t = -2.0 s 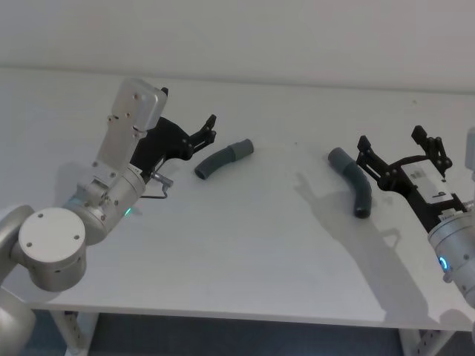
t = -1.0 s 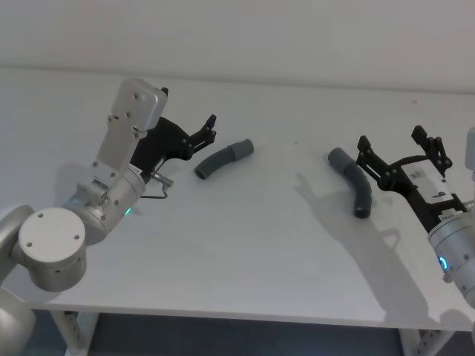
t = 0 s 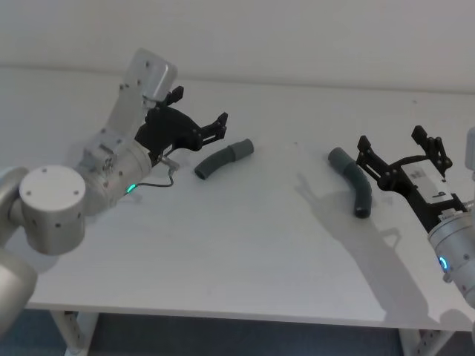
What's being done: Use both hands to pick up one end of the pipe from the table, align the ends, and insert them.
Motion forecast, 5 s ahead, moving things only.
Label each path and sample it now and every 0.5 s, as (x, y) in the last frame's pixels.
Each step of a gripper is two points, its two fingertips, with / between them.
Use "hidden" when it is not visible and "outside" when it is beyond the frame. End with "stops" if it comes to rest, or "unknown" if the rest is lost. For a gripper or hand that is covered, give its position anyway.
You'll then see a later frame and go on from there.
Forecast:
gray curved pipe with white connector: (227, 156) (227, 156) (227, 156) (227, 156) (227, 156) (227, 156) (227, 156) (227, 156) (228, 156) (230, 158) (235, 163)
robot's left gripper: (183, 91)/(225, 118) (198, 100)/(233, 130) (206, 112)/(233, 146) (207, 122)/(234, 155) (216, 125)/(243, 156) (219, 131)/(245, 162) (224, 133)/(248, 163) (228, 136)/(254, 165) (233, 140)/(259, 168) (240, 147)/(263, 171) (247, 154)/(259, 167)

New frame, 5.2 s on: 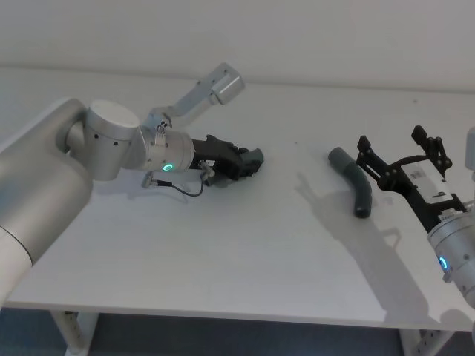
robot's right gripper: (363, 138)/(415, 128) (359, 138)/(410, 125) (344, 144)/(391, 123) (346, 153)/(390, 134) (345, 162)/(388, 144) (341, 169)/(382, 150) (338, 174)/(379, 157) (336, 178)/(377, 161) (337, 183)/(377, 167) (340, 184)/(374, 171) (350, 181)/(365, 176)

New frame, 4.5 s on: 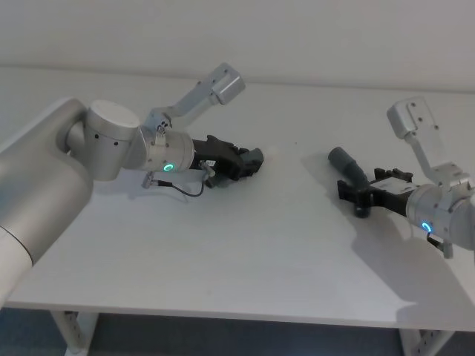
gray curved pipe with white connector: (237, 165) (237, 165) (237, 165) (237, 165) (241, 143) (246, 123) (255, 110) (260, 112) (262, 122) (264, 129) (266, 131)
gray curved pipe: (355, 179) (356, 179) (357, 179) (358, 179) (361, 166) (365, 153) (370, 151) (372, 160) (374, 165) stops
robot's left gripper: (248, 156)/(258, 166) (248, 156)/(258, 166) (248, 156)/(258, 166) (248, 155)/(258, 165) (252, 135)/(262, 146) (259, 110)/(268, 123) (273, 99)/(279, 114) (283, 104)/(285, 121) (288, 118)/(288, 135) (289, 126)/(287, 144) (293, 128)/(291, 145)
robot's right gripper: (340, 184)/(374, 171) (350, 181)/(365, 176) (353, 181)/(364, 177) (353, 181)/(364, 177) (354, 172)/(365, 169) (360, 151)/(370, 146) (365, 153)/(373, 145) (370, 166)/(376, 156) (372, 171)/(378, 161) stops

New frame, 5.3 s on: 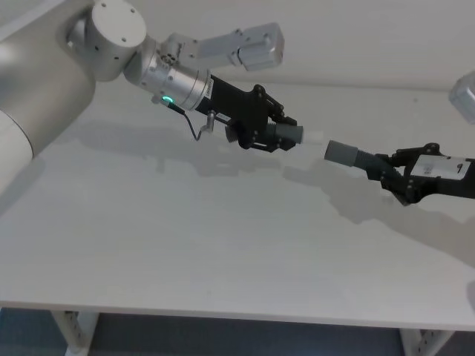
gray curved pipe with white connector: (269, 131) (268, 131) (267, 131) (264, 130) (262, 128) (262, 128) (260, 132) (258, 136) (261, 136) (267, 139) (270, 147)
gray curved pipe: (371, 165) (367, 161) (364, 157) (359, 153) (357, 151) (356, 151) (355, 151) (355, 151) (356, 151) (358, 151) (363, 151)
robot's left gripper: (295, 128)/(293, 145) (296, 128)/(294, 145) (296, 127)/(294, 144) (293, 126)/(290, 143) (290, 124)/(288, 140) (292, 124)/(289, 140) (289, 129)/(286, 146) (285, 131)/(283, 148) (287, 129)/(285, 146) (296, 132)/(293, 149) (300, 142)/(296, 159)
robot's right gripper: (367, 169)/(374, 159) (364, 166)/(370, 156) (358, 161)/(365, 152) (354, 157)/(360, 148) (351, 157)/(357, 147) (349, 156)/(355, 147) (348, 154)/(354, 145) (348, 153)/(354, 145) (348, 154)/(354, 145) (349, 153)/(355, 144) (351, 151)/(358, 142)

